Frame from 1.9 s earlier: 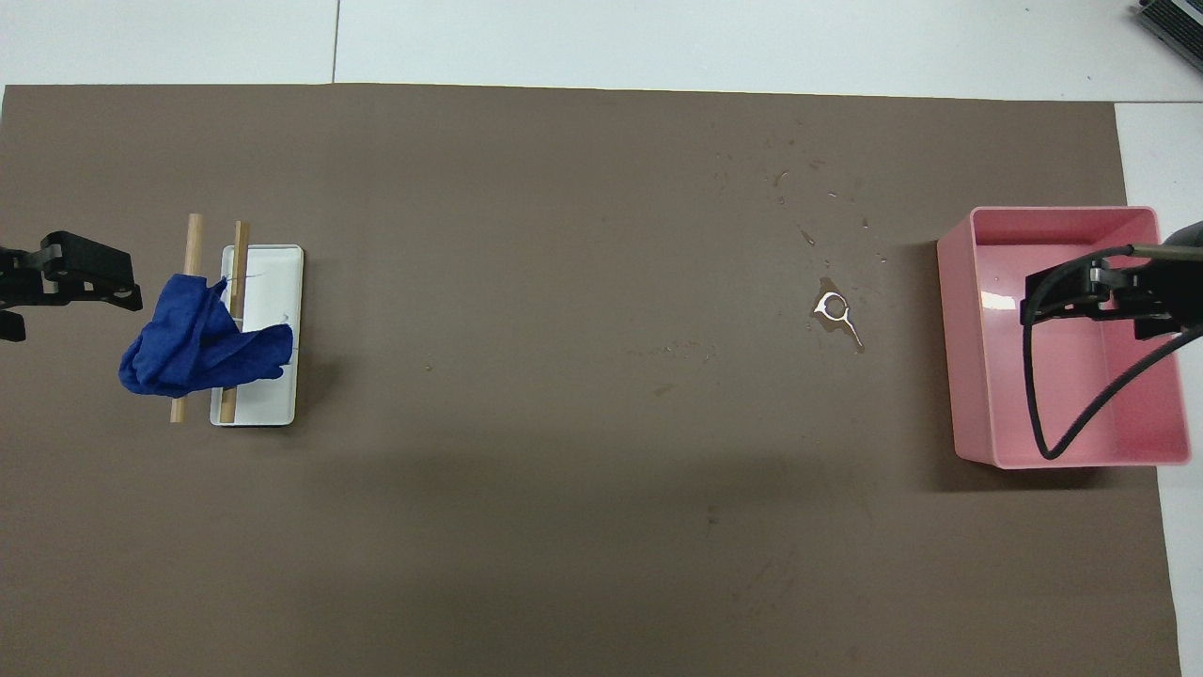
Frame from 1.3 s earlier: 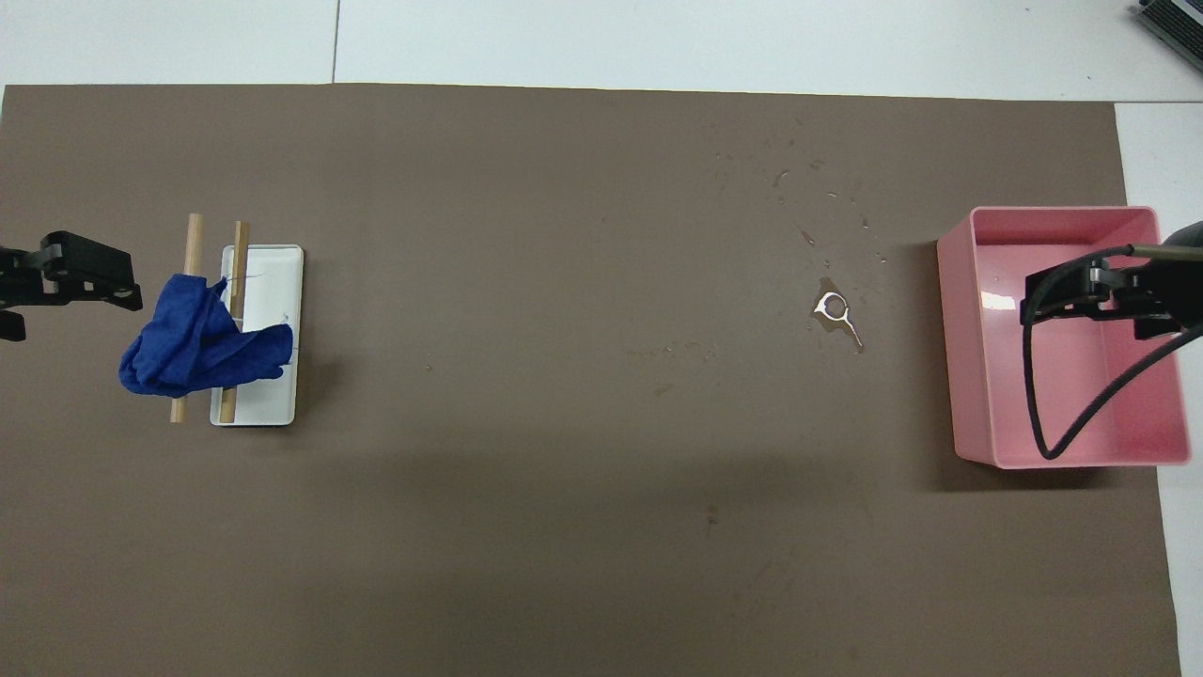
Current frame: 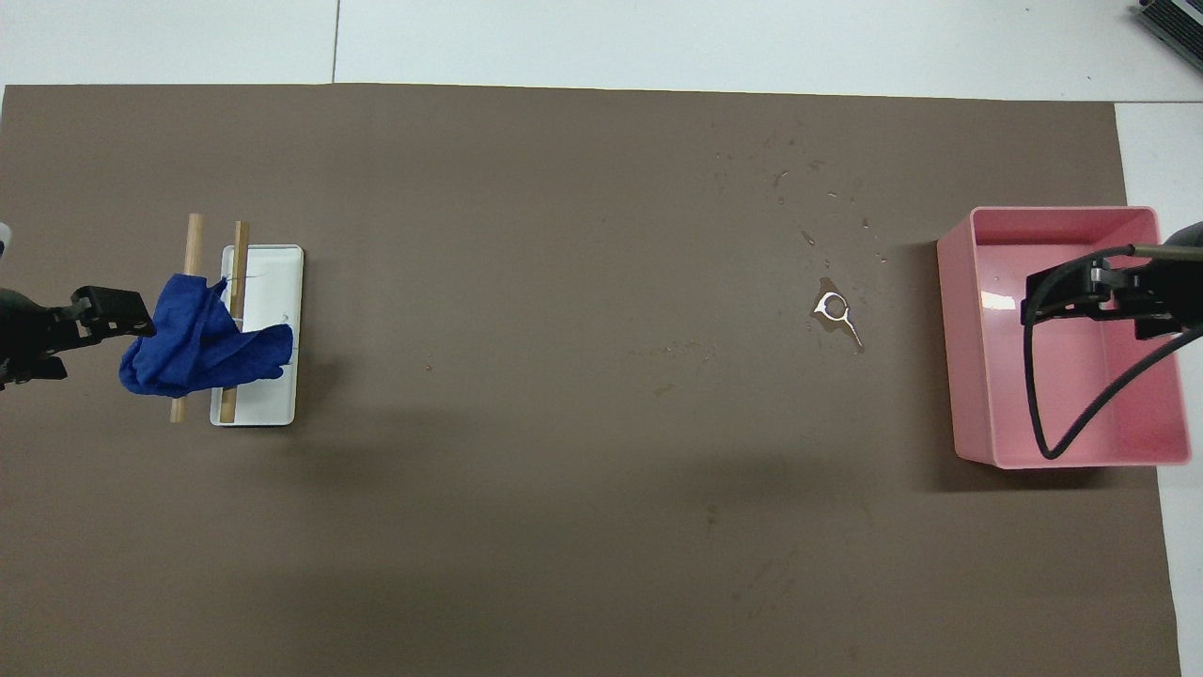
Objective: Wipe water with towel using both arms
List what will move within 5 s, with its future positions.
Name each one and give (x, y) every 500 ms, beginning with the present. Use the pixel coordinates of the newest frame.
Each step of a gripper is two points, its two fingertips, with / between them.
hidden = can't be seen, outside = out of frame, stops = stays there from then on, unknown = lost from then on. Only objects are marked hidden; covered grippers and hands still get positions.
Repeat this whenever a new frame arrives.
blue towel: (199, 342) (199, 342) (199, 342) (199, 341) (183, 324) (207, 303) (340, 304) (445, 284) (541, 245) (590, 184) (604, 178)
robot's left gripper: (144, 325)/(61, 365) (190, 334)/(110, 365) (203, 346)/(132, 372) (175, 354)/(163, 360) (148, 327)/(139, 334) (171, 292)/(164, 302) (315, 292)/(310, 304) (420, 262)/(423, 276) (527, 214)/(535, 228) (549, 142)/(561, 154) (565, 132)/(577, 144)
robot's right gripper: (1137, 326)/(1029, 313) (1137, 326)/(1029, 313) (1137, 326)/(1029, 313) (1137, 326)/(1029, 313) (1136, 326)/(1028, 314) (1108, 325)/(1002, 313) (968, 326)/(880, 280) (817, 303)/(759, 215) (744, 275)/(697, 184) (672, 267)/(633, 169) (644, 227)/(620, 117)

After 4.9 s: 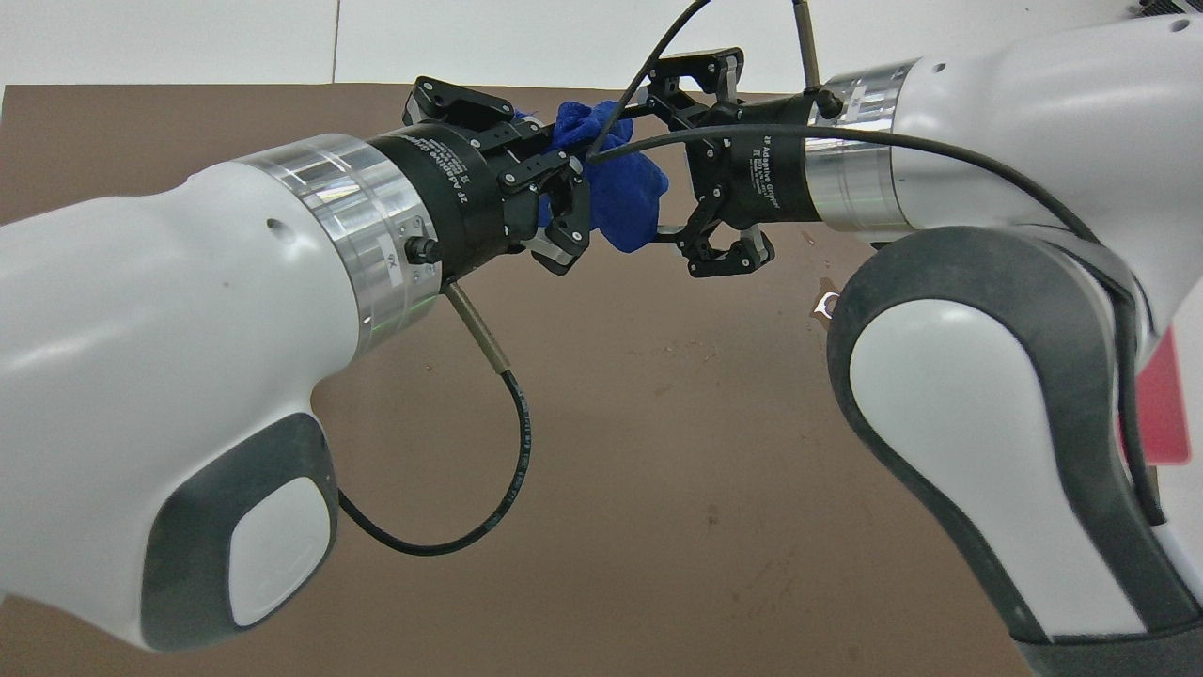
blue towel: (605, 179) (598, 176) (616, 198) (654, 221) (752, 198) (802, 194) (806, 214) (811, 251) (825, 309) (842, 367) (858, 411)
robot's left gripper: (564, 131)/(576, 144) (564, 132)/(577, 144) (566, 133)/(578, 146) (535, 142)/(589, 216) (427, 202)/(436, 314) (280, 267)/(221, 356) (117, 331)/(10, 362) (46, 341)/outside (104, 337)/outside (120, 326)/(20, 342) (168, 316)/(74, 329)
robot's right gripper: (647, 230)/(621, 120) (601, 211)/(590, 171) (604, 187)/(601, 176) (674, 175)/(670, 165) (789, 155)/(785, 148) (826, 162)/(823, 156) (818, 213)/(814, 208) (829, 257)/(825, 253) (843, 315)/(839, 311) (862, 378)/(858, 374) (873, 418)/(868, 414)

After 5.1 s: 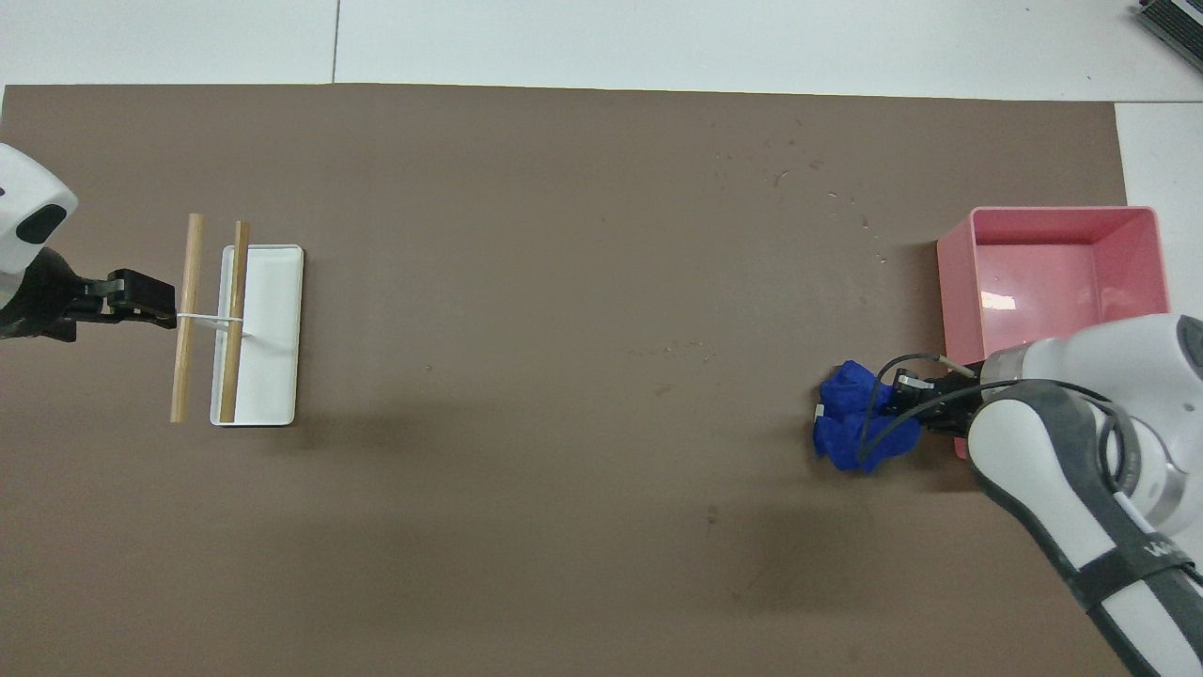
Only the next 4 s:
blue towel: (861, 418) (990, 405) (1080, 387) (1063, 392) (1042, 403) (1028, 404) stops
robot's left gripper: (167, 317)/(73, 329) (165, 321)/(71, 334) (161, 317)/(65, 331) (179, 306)/(80, 316) (196, 304)/(103, 317) stops
robot's right gripper: (886, 415)/(880, 412) (1018, 386)/(1011, 382) (1125, 356)/(1117, 354) (1091, 374)/(1084, 372) (1078, 382)/(1056, 377) (1149, 364)/(1069, 350) (1125, 336)/(1028, 318) (1162, 325)/(1052, 307) (1163, 331)/(1053, 312)

